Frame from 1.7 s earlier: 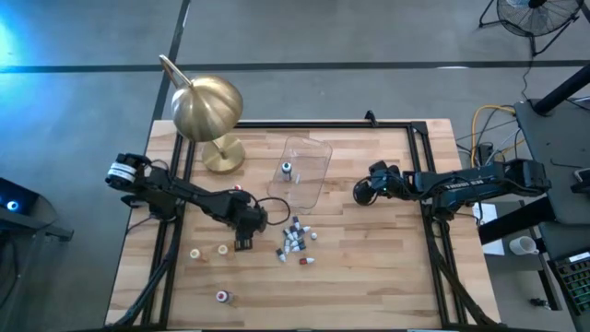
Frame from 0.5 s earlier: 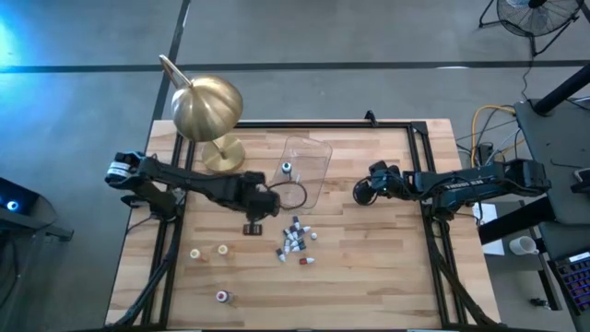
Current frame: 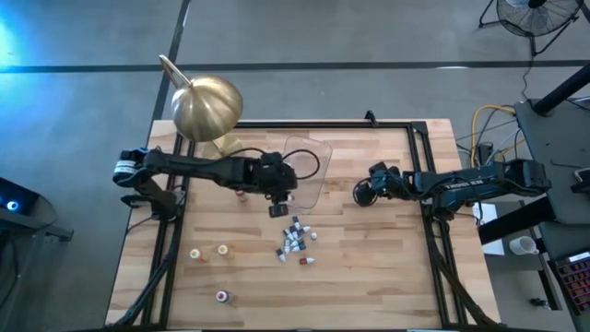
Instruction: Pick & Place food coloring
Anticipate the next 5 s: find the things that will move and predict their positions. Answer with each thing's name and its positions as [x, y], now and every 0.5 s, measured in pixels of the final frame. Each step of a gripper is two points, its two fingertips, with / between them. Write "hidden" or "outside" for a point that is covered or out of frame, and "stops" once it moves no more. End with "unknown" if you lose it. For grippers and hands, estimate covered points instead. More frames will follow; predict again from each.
robot's left gripper: [289, 183]/[290, 190] [257, 188]/[258, 198] [236, 187]/[237, 197] [234, 188]/[235, 197] [234, 183]/[237, 192] [237, 181]/[239, 190] [241, 188]/[242, 196] [242, 187]/[244, 196] [244, 188]/[245, 194] [252, 176]/[253, 181] [287, 169]/[288, 175]

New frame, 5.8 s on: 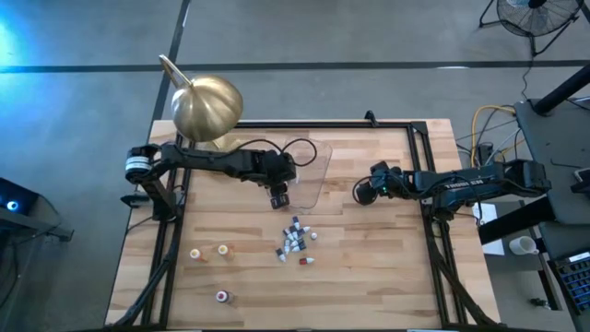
robot's left gripper: [284, 181]/[286, 186] [283, 179]/[285, 186] [281, 171]/[283, 180] [250, 217]/[249, 226] [231, 242]/[231, 252] [224, 243]/[224, 253] [224, 244]/[224, 254] [225, 244]/[226, 250] [259, 188]/[260, 193] [297, 144]/[298, 150] [292, 147]/[293, 151]

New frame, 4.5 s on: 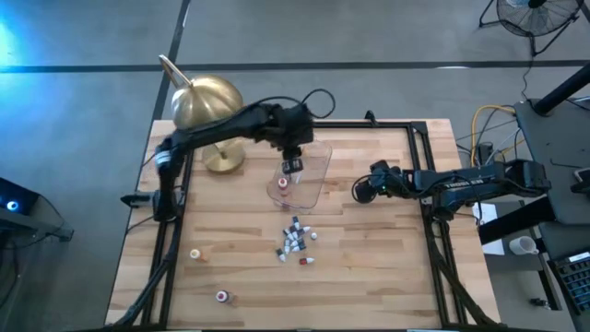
robot's left gripper: [297, 144]/[298, 150] [292, 147]/[293, 151] [286, 151]/[288, 157] [290, 147]/[294, 155] [289, 152]/[291, 162] [252, 187]/[253, 198] [208, 234]/[209, 245] [199, 247]/[198, 258] [198, 250]/[197, 260] stops

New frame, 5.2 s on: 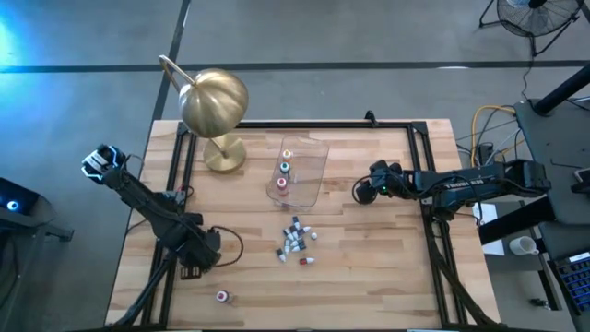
robot's left gripper: [198, 249]/[198, 255] [225, 222]/[227, 228] [263, 183]/[264, 189] [294, 180]/[294, 186] [294, 192]/[294, 197] [294, 188]/[294, 196] [290, 182]/[289, 192] [243, 268]/[241, 278] [220, 298]/[217, 310] [223, 293]/[220, 304] [219, 259]/[225, 267]

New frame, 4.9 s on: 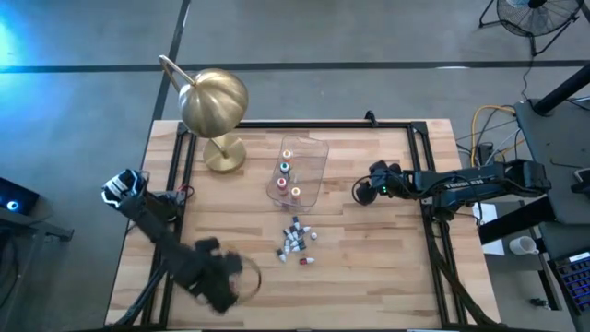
red food coloring bottle: hidden [229, 280] [227, 278] [228, 278] [233, 274] [236, 232] [235, 195] [233, 181] [234, 179] [237, 182] hidden
robot's left gripper: [223, 270]/[225, 280] [229, 266]/[237, 268] [223, 262]/[231, 263] [224, 262]/[232, 262] [228, 260]/[233, 260] [246, 215]/[250, 216] [239, 187]/[244, 188] [232, 172]/[237, 173] [233, 169]/[238, 171] [237, 174]/[243, 177] [230, 177]/[237, 180]

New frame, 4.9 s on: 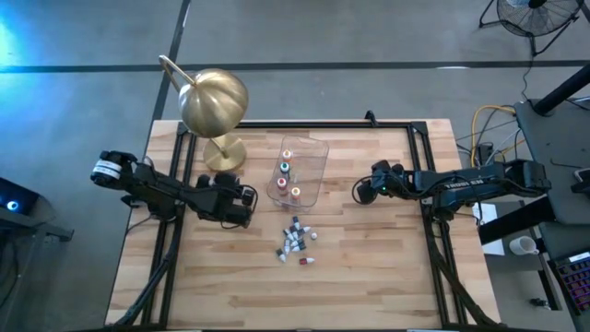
robot's left gripper: [232, 177]/[238, 179] [228, 181]/[235, 183] [223, 184]/[233, 186] [217, 182]/[229, 185] [210, 180]/[223, 183] [216, 181]/[228, 185] [218, 185]/[231, 189] [220, 186]/[230, 189] [224, 186]/[231, 188] [226, 187]/[231, 188] [243, 184]/[248, 186]

